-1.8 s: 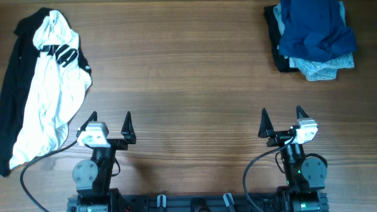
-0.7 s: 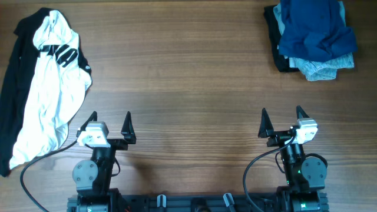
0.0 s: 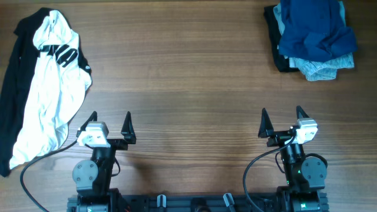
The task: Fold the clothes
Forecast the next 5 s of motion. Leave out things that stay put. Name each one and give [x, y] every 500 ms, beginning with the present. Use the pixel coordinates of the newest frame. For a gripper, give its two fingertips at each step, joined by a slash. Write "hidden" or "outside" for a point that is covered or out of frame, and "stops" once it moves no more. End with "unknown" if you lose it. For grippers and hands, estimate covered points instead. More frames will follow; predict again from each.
white t-shirt with black print: [52, 92] [52, 92] [52, 92] [52, 92] [52, 92] [52, 92] [52, 92] [52, 92] [52, 92] [52, 91] [114, 66]
robot's left gripper: [97, 112]/[128, 112] [96, 108]/[128, 110] [90, 104]/[123, 105] [92, 85]/[123, 80] [91, 79]/[119, 68] [69, 76]/[96, 62] [47, 62]/[73, 50] [46, 62]/[69, 54] [56, 63]/[65, 60] [60, 56]/[60, 56] outside
robot's right gripper: [265, 109]/[296, 106] [268, 106]/[299, 102] [267, 104]/[301, 97] [255, 61]/[286, 53] [232, 60]/[254, 52] [230, 63]/[252, 56] [225, 46]/[247, 37] [223, 56]/[243, 50] [225, 56]/[242, 51] [226, 51]/[241, 47] [228, 51]/[242, 49]

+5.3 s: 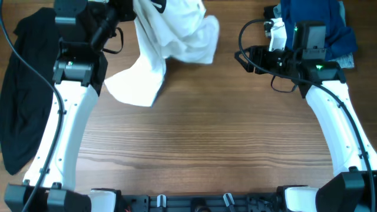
white t-shirt with black print: [161, 48] [153, 54] [164, 67] [161, 68] [159, 68] [160, 67] [159, 68] [160, 67] [163, 65] [165, 74] [165, 75]
robot's left gripper: outside outside outside outside outside outside outside outside [175, 8]/[181, 8] [135, 65]/[162, 63] [140, 88]/[169, 86]
robot's right gripper: [236, 55]/[251, 54] [228, 56]/[243, 54] [198, 54]/[210, 53] [189, 51]/[200, 51] [182, 52]/[186, 51] [186, 46]/[197, 46] [178, 41]/[180, 38] [196, 42]/[196, 42] [240, 56]/[244, 56] [240, 61]/[246, 61] [234, 65]/[242, 65]

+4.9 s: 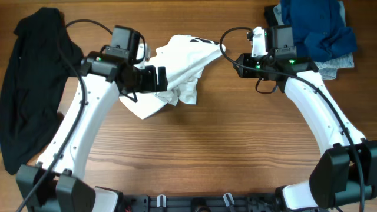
white t-shirt with black print: [165, 75] [165, 75] [165, 75] [166, 74] [168, 71] [168, 65] [158, 63] [145, 61] [144, 60] [154, 67] [180, 85]
robot's left gripper: [138, 86]/[167, 82] [144, 95]/[172, 95] [142, 103]/[164, 106] [151, 107]/[158, 107] [136, 73]/[136, 73] [125, 60]/[125, 60] [114, 26]/[115, 26] [114, 16]/[114, 16] [114, 15]/[114, 15] [86, 7]/[86, 7] [45, 48]/[45, 47]
robot's right gripper: [235, 65]/[242, 65] [233, 65]/[242, 65] [233, 65]/[242, 65] [233, 65]/[243, 65] [233, 65]/[242, 65] [215, 65]/[224, 63] [203, 70]/[214, 68] [182, 83]/[197, 81] [179, 80]/[187, 80] [218, 63]/[219, 63] [313, 70]/[314, 70]

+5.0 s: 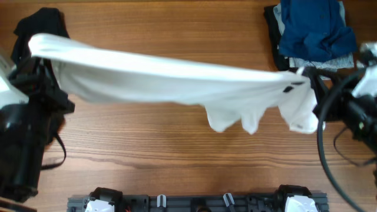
white t-shirt with black print: [180, 85] [194, 88] [199, 90] [198, 89] [197, 88] [196, 87] [195, 87] [194, 87] [192, 87] [190, 86] [187, 85]
robot's left gripper: [45, 48]/[45, 47] [96, 61]/[96, 60] [114, 70]/[114, 70] [96, 50]/[124, 45] [96, 73]/[117, 59] [98, 84]/[109, 72] [101, 83]/[106, 77] [105, 78]/[105, 78] [88, 39]/[88, 39] [81, 23]/[81, 23] [80, 24]/[80, 24]
robot's right gripper: [313, 70]/[314, 70] [273, 55]/[273, 55] [244, 68]/[244, 68] [243, 66]/[243, 66] [243, 66]/[243, 66] [242, 65]/[244, 65] [242, 65]/[244, 65] [242, 65]/[243, 65] [233, 71]/[237, 72] [221, 91]/[233, 90] [222, 100]/[234, 99]

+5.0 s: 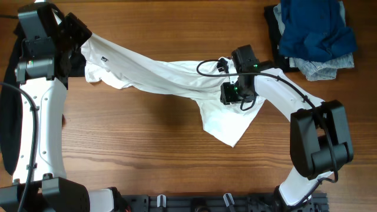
robot's left gripper: [80, 24]/[80, 24] [80, 25]/[80, 25] [82, 52]/[82, 52] [116, 97]/[123, 94] [113, 95]/[121, 92] [102, 62]/[111, 58] [104, 90]/[113, 87] [107, 89]/[113, 87] [106, 80]/[114, 77] [109, 80]/[109, 80] [88, 49]/[88, 49]
robot's right gripper: [222, 100]/[234, 99] [233, 96]/[233, 96] [245, 57]/[245, 57] stops

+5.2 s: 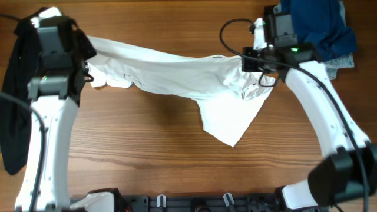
white t-shirt with black print: [183, 82] [174, 79] [181, 157] [181, 143] [179, 105] [178, 92] [179, 96] [181, 101] [182, 106] stops
robot's left gripper: [70, 38]/[71, 38] [15, 32]/[15, 32] outside [32, 25]/[32, 25] [87, 23]/[87, 23] [94, 24]/[94, 24] [86, 31]/[86, 31] [84, 64]/[84, 63] [87, 67]/[87, 67] [76, 81]/[104, 73] [64, 75]/[95, 63]
robot's right gripper: [248, 59]/[248, 59] [323, 67]/[323, 67] outside [322, 26]/[323, 26] [244, 20]/[244, 20] [239, 26]/[239, 26] [255, 39]/[255, 39] [254, 62]/[254, 62] [253, 83]/[253, 83] [247, 86]/[256, 86] [259, 65]/[273, 66]

